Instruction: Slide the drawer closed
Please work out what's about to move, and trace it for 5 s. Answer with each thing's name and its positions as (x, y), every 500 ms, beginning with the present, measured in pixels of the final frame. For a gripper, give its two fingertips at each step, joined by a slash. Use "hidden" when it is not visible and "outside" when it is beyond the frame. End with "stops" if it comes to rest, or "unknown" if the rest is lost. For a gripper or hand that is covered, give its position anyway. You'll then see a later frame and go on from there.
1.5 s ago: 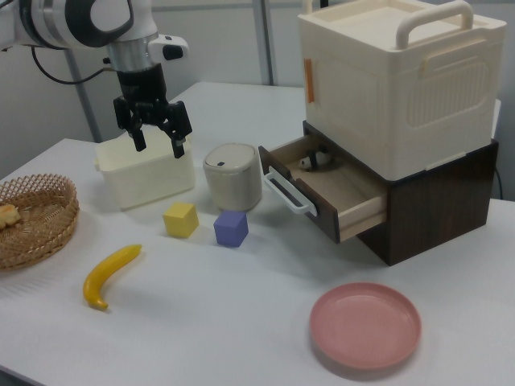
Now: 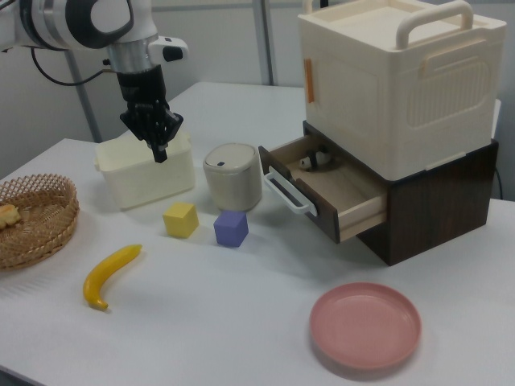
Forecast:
dark wooden drawer with white handle: (326, 183) (326, 183) (326, 183) (326, 183) (326, 183) (326, 183) (326, 183) (333, 180) (347, 175) (360, 170) (363, 169)
gripper: (163, 160)/(162, 160) (166, 162)/(166, 162) (193, 173)/(192, 173) (220, 193)/(220, 193) (241, 209)/(241, 209) (262, 208)/(262, 208) (274, 208)/(274, 208) (288, 204)/(288, 204) (300, 199)/(300, 199) (318, 193)/(318, 193) (327, 191)/(326, 190)

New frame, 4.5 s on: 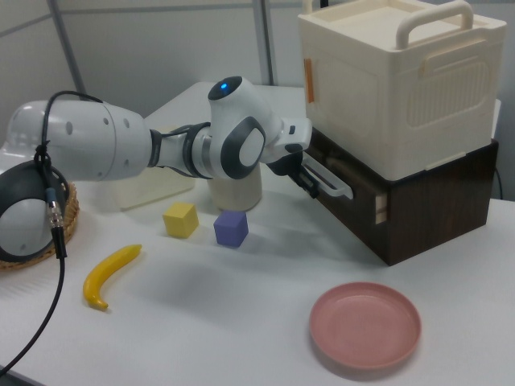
dark wooden drawer with white handle: (360, 170) (363, 169) (366, 168) (369, 166) stops
gripper: (317, 194)/(317, 194) (327, 191)/(326, 191) (330, 188)/(330, 188) (331, 189)/(331, 188) (333, 186)/(333, 186) (332, 186)/(332, 185) (316, 173)/(315, 173) (263, 162)/(263, 161) (207, 163)/(207, 163) (179, 156)/(170, 154) (173, 160)/(141, 153)

